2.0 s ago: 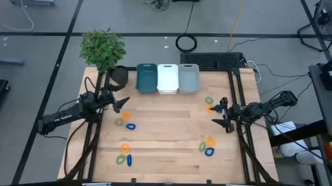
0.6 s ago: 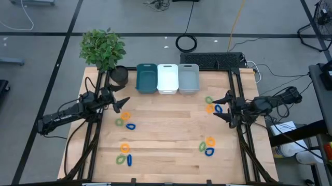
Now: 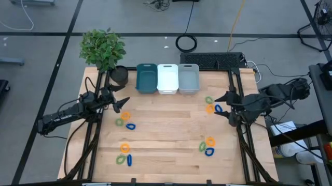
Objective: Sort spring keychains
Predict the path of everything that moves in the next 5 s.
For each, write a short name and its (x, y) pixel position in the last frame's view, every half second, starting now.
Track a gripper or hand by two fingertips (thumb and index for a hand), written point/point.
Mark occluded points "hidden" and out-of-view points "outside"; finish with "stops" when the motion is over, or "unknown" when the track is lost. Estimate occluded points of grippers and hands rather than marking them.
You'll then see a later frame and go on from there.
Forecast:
robot's right gripper: (215, 112)/(215, 101) (220, 113)/(222, 103) (219, 110)/(223, 101) (221, 112)/(226, 104) (219, 109)/(226, 104) (219, 108)/(226, 104) (218, 108)/(224, 105) (220, 108)/(220, 108) (222, 109)/(222, 109) (224, 109)/(224, 109) (225, 114)/(225, 114)

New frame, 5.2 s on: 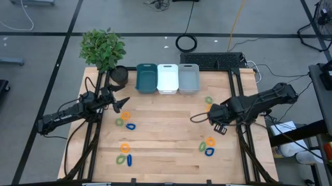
blue spring keychain: hidden (204, 116) (199, 102) (194, 82) (193, 67) (189, 73) (187, 81) stops
human hand: outside outside outside outside (212, 184)/(213, 173) (203, 185)/(204, 172) (200, 185)/(201, 175) (200, 185)/(200, 174) (200, 185)/(202, 170) (208, 185)/(211, 175) outside
robot's right gripper: (224, 119)/(224, 119) (211, 119)/(211, 119) (200, 99)/(200, 99) (196, 74)/(196, 74) (195, 66)/(195, 66) (188, 72)/(188, 72) (187, 78)/(187, 78) (187, 80)/(187, 79) (188, 80)/(188, 76) (190, 72)/(191, 67) (198, 75)/(200, 70)

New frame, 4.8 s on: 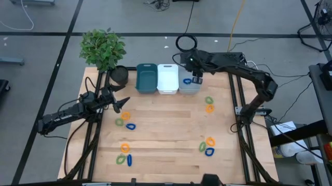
robot's right gripper: (194, 71)/(196, 65) (201, 84)/(202, 79) (204, 101)/(206, 95) (206, 121)/(208, 116) (210, 137)/(214, 133) (214, 151)/(219, 148) (215, 150)/(220, 147) (212, 149)/(217, 147) (210, 151)/(215, 148) (213, 151)/(214, 150) (216, 151)/(216, 151)

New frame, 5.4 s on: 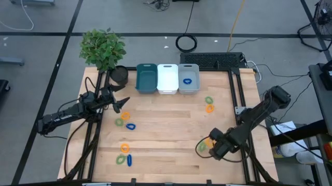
blue spring keychain: hidden hidden hidden hidden (200, 88) hidden (192, 72) (189, 78) (187, 82) stops
human hand: outside outside outside outside outside outside (206, 185)/(208, 175) (202, 185)/(202, 175) (199, 184)/(199, 172) (199, 184)/(200, 169) (199, 185)/(201, 168)
robot's right gripper: (220, 144)/(220, 144) (210, 136)/(210, 136) (208, 126)/(208, 126) (206, 105)/(206, 105) (198, 84)/(198, 84) (193, 66)/(193, 66) (190, 68)/(190, 68) (186, 76)/(186, 76) (186, 79)/(186, 79) (186, 81)/(186, 75) (187, 79)/(187, 71)

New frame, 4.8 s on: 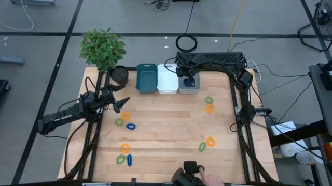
robot's left gripper: (126, 86)/(130, 98) (126, 86)/(130, 98) (126, 86)/(130, 98) (126, 87)/(130, 98) (129, 92)/(130, 104) (130, 95)/(130, 107) (130, 98)/(130, 112) (132, 103)/(132, 116) (127, 112)/(128, 125) (126, 122)/(127, 135) (130, 125)/(129, 137)
robot's right gripper: (187, 80)/(187, 73) (186, 79)/(186, 72) (181, 78)/(182, 70) (172, 84)/(173, 75) (154, 97)/(154, 89) (149, 111)/(150, 102) (151, 119)/(151, 110) (152, 120)/(152, 111) (155, 122)/(154, 113) (164, 124)/(163, 113) (172, 128)/(170, 117)

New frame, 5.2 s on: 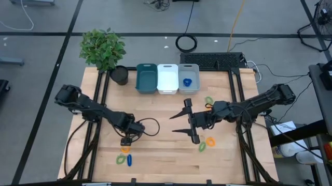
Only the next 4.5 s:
blue spring keychain: hidden hidden hidden hidden hidden (139, 121) (143, 119) (147, 118) (153, 118) (157, 117)
robot's left gripper: (130, 126)/(129, 139) (131, 128)/(130, 140) (131, 130)/(131, 135) (131, 132)/(131, 132) (134, 128)/(134, 128) (141, 122)/(141, 122) (144, 120)/(144, 120) (147, 120)/(147, 120) (154, 121)/(154, 121) (157, 120)/(157, 120)
robot's right gripper: (172, 130)/(170, 119) (174, 136)/(172, 124) (174, 136)/(172, 124) (174, 136)/(172, 124) (175, 135)/(172, 124) (174, 133)/(172, 121) (174, 133)/(172, 121) (170, 123)/(169, 112) (161, 120)/(161, 110) (159, 121)/(158, 112)

